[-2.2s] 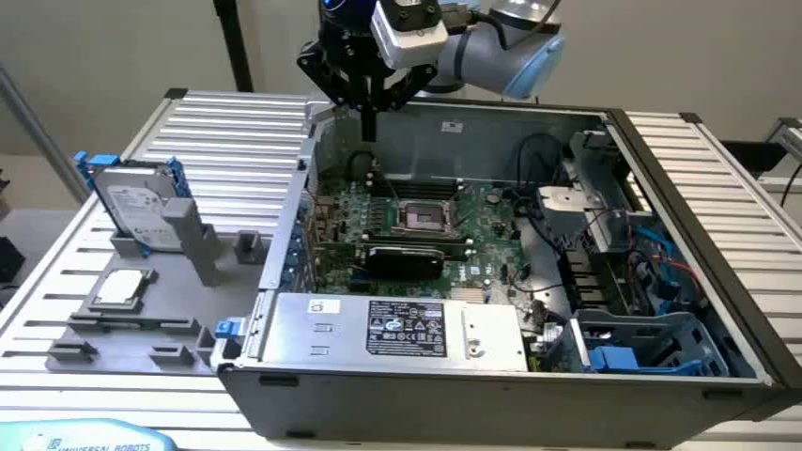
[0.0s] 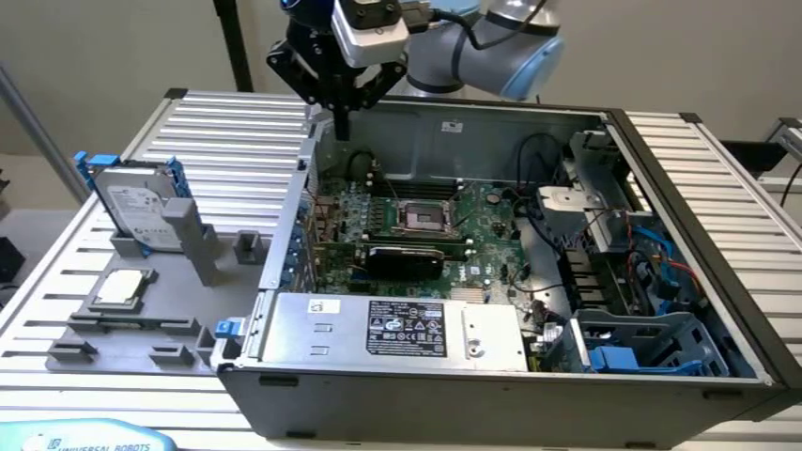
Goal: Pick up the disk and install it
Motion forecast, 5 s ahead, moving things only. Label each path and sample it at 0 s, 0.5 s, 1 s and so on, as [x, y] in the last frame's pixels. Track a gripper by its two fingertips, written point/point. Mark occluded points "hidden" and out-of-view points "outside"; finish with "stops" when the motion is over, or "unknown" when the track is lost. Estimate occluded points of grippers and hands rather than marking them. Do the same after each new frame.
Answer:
gripper: [343, 136]/[342, 136] [321, 135]/[320, 135] [299, 135]/[299, 135] [278, 134]/[277, 134] [256, 133]/[255, 133] [234, 133]/[233, 133] [212, 132]/[211, 132] [190, 131]/[189, 131] [168, 131]/[167, 131] [146, 132]/[145, 132] [124, 133]/[124, 133]

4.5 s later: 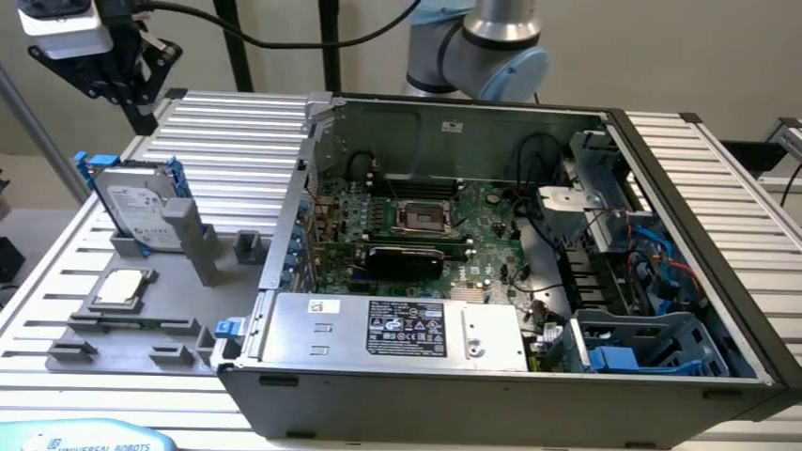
gripper: [146, 132]/[145, 132] [124, 133]/[124, 133] [108, 134]/[107, 133] [102, 132]/[101, 132] [99, 129]/[98, 129] [92, 124]/[91, 124] [84, 124]/[84, 124] stops

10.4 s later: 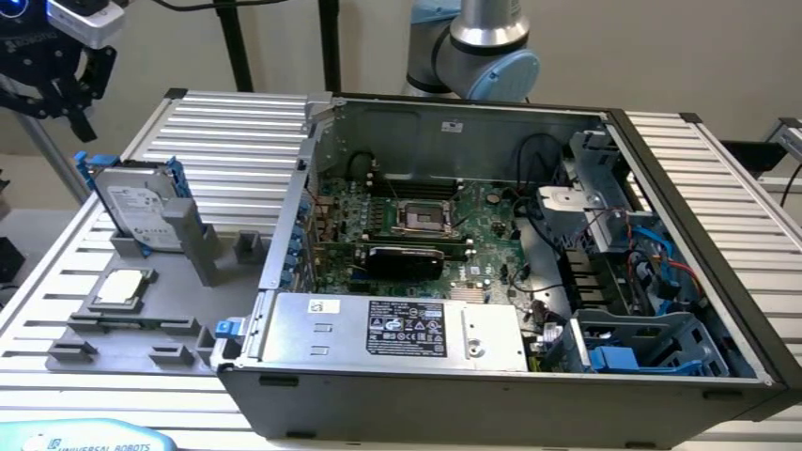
gripper: [86, 138]/[85, 138] [87, 139]/[86, 139] [88, 140]/[88, 141] [89, 142]/[89, 142] [90, 143]/[90, 143] [91, 144]/[91, 145] [92, 146]/[92, 146] [94, 146]/[94, 147] [98, 146]/[98, 147] [103, 141]/[93, 152] [108, 135]/[87, 159]

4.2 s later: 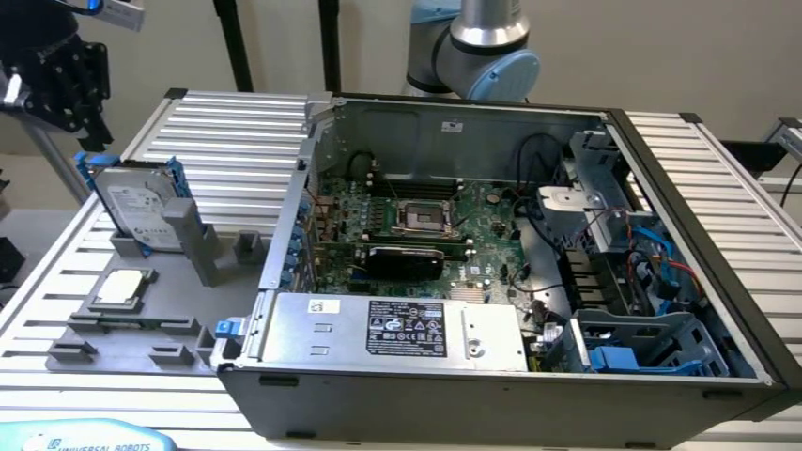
gripper: [100, 145]/[96, 149] [105, 139]/[91, 155] [110, 137]/[88, 162] [113, 141]/[90, 169] [114, 148]/[92, 175] [117, 154]/[96, 181] [119, 159]/[100, 187] [122, 164]/[103, 192] stops

